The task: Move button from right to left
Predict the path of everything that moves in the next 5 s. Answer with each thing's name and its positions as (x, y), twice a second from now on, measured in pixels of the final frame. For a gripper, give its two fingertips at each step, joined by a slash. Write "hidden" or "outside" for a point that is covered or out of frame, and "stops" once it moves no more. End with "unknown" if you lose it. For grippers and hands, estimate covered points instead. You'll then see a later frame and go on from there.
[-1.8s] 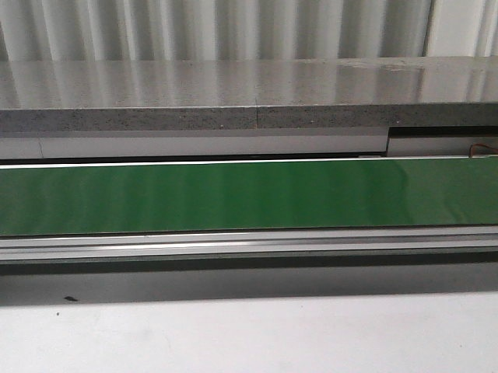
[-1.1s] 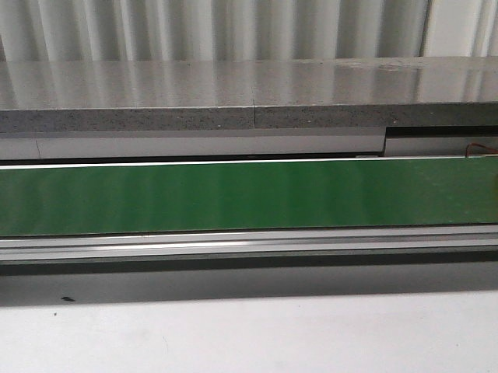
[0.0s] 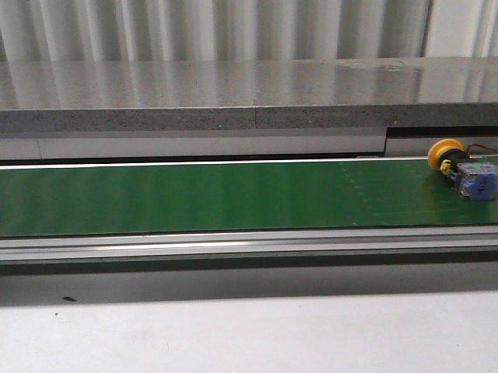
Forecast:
yellow push button with blue base: (464, 170) (430, 171) (395, 172) (359, 173) (323, 174) (286, 175) (249, 176) (210, 177) (175, 177) (143, 178) hidden
robot's left gripper: outside outside outside outside outside outside outside (48, 143)/(115, 131) (119, 168)/(182, 161) (112, 226)/(158, 225) (104, 199)/(134, 196)

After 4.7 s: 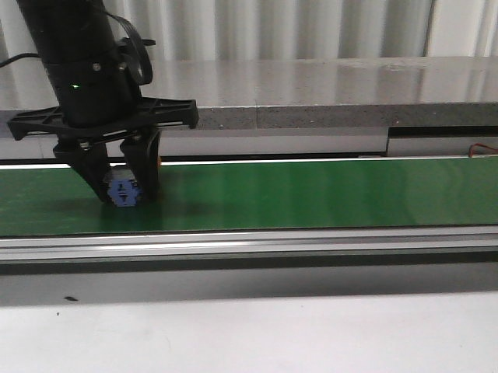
robot's left gripper: (123, 223)/(153, 222) (50, 172)/(80, 169) outside outside outside outside outside outside outside outside outside

